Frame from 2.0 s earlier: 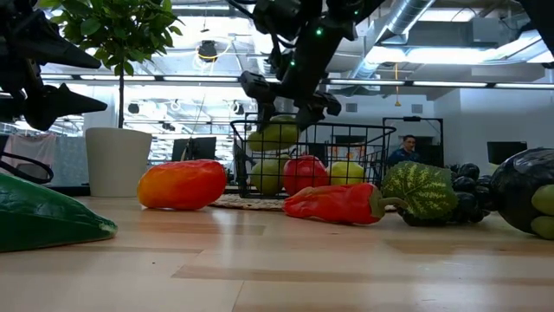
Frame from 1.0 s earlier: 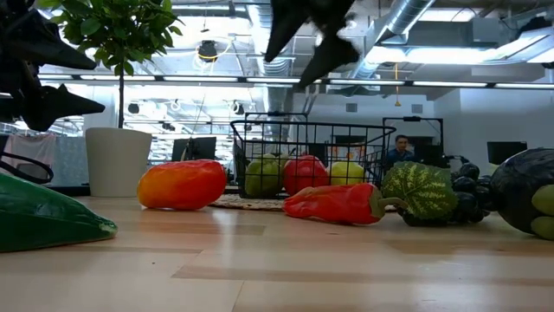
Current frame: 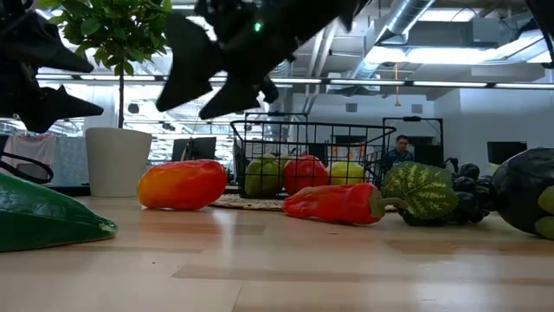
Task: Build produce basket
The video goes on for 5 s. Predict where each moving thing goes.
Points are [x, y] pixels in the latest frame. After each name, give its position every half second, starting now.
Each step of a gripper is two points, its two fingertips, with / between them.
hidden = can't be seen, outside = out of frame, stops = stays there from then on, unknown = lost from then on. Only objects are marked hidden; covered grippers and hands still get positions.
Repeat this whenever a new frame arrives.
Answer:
red-orange mango: [182, 185] [182, 185] [186, 185] [191, 185] [191, 120] [190, 56] hidden hidden hidden hidden hidden
robot's right gripper: [164, 108]/[205, 116] [159, 144]/[197, 149] [155, 172]/[194, 173] [165, 183]/[202, 183] [174, 187]/[201, 186] [166, 82]/[192, 98] outside outside outside outside outside

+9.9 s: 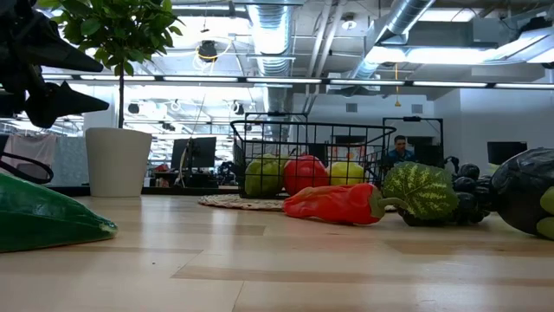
red-orange mango: hidden hidden hidden hidden hidden [388, 66] [355, 89] [349, 122] [354, 130] [351, 136] [348, 143]
robot's right gripper: outside outside outside outside outside/[394, 5] [372, 56]/[385, 79] [336, 87]/[347, 95] [341, 126]/[350, 131] [343, 129]/[351, 134] [344, 130]/[352, 134] [342, 129]/[356, 137]

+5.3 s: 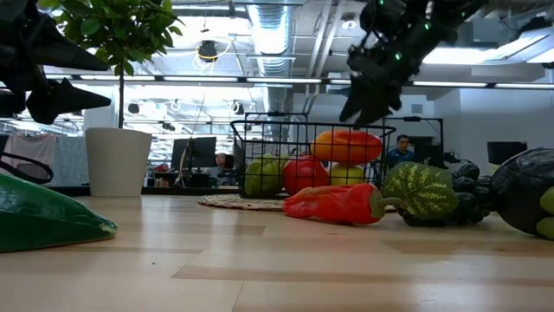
red pepper: [339, 204] [339, 204] [339, 204] [339, 204] [339, 204] [335, 204] [319, 204] stops
dark eggplant: [530, 192] [530, 192] [530, 192] [530, 192] [530, 192] [530, 192] [530, 192] [530, 192] [533, 192] [544, 186] [540, 173]
robot's right gripper: [339, 121]/[353, 129] [403, 83]/[427, 100] [311, 115]/[343, 138] [302, 190]/[341, 186] [305, 220]/[346, 213] [312, 219]/[340, 215] [282, 170]/[302, 171] [376, 160]/[392, 158] [505, 147]/[531, 139] [528, 194]/outside [537, 205]/outside

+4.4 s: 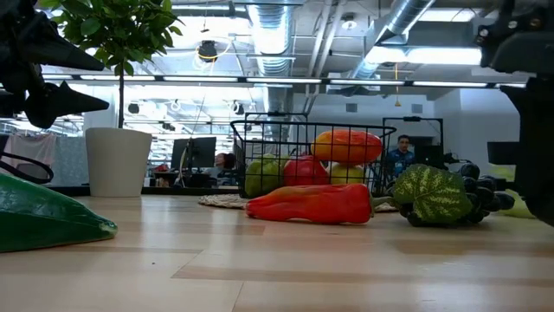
dark eggplant: [545, 189] [541, 176] [537, 163] hidden hidden hidden hidden hidden hidden hidden hidden
robot's right gripper: [521, 190]/outside [537, 205]/outside [510, 171]/[548, 172] outside outside outside outside outside outside outside outside

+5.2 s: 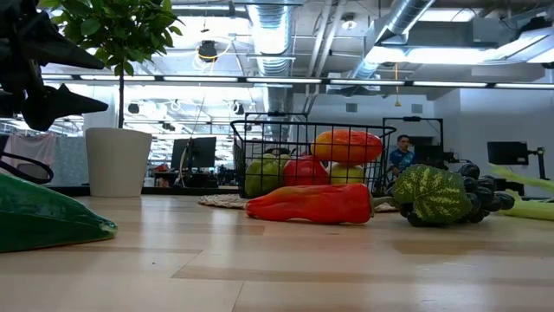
dark eggplant: hidden [282, 1] [315, 43] [328, 93] [329, 109] [332, 109] [338, 115] [316, 154] [312, 161] stops
robot's right gripper: outside outside [317, 71]/[314, 56] [328, 116]/[309, 98] [331, 129]/[315, 111] [315, 111]/[313, 94] [326, 128]/[330, 115] [327, 130]/[338, 116] [354, 132]/[377, 124] [366, 143]/[388, 136] [366, 142]/[383, 138]

